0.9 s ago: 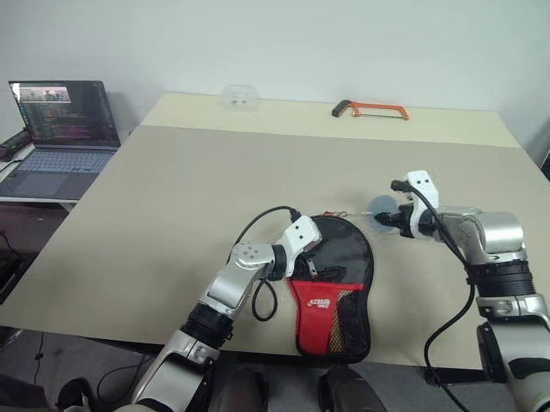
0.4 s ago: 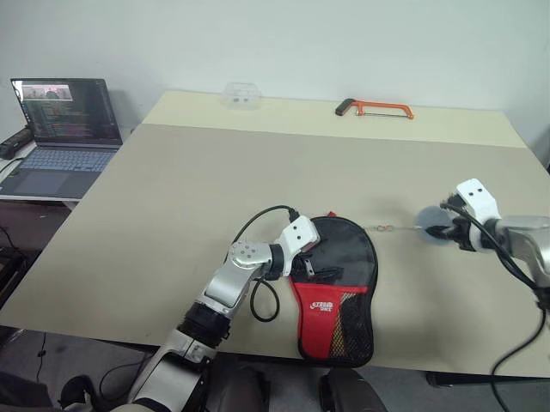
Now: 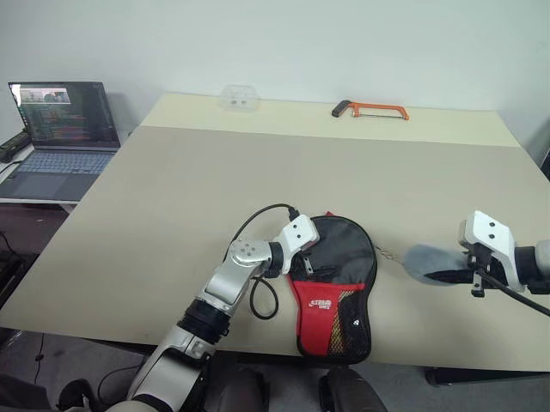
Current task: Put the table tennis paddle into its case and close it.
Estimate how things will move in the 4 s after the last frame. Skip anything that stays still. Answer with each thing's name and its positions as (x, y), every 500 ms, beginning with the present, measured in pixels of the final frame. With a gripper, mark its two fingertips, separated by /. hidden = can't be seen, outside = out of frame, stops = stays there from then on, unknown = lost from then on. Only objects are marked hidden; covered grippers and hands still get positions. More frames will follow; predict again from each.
blue plush zipper charm: (437, 265) (437, 334) (434, 397) (432, 365) (431, 333) (434, 324) (437, 320) stops
left gripper: (339, 267)/(341, 270) (341, 268)/(343, 271) (340, 268)/(342, 271) (340, 267)/(341, 271) (339, 267)/(340, 270) (326, 250)/(330, 262) (305, 223)/(313, 248) (263, 198)/(275, 233) (180, 186)/(190, 221)
right gripper: (426, 270)/(423, 276) (435, 342)/(433, 348) (437, 407)/(437, 410) (434, 373)/(434, 380) (431, 339)/(431, 347) (437, 304)/(438, 322) (445, 260)/(447, 290) (475, 229)/(475, 263) (530, 239)/(527, 273)

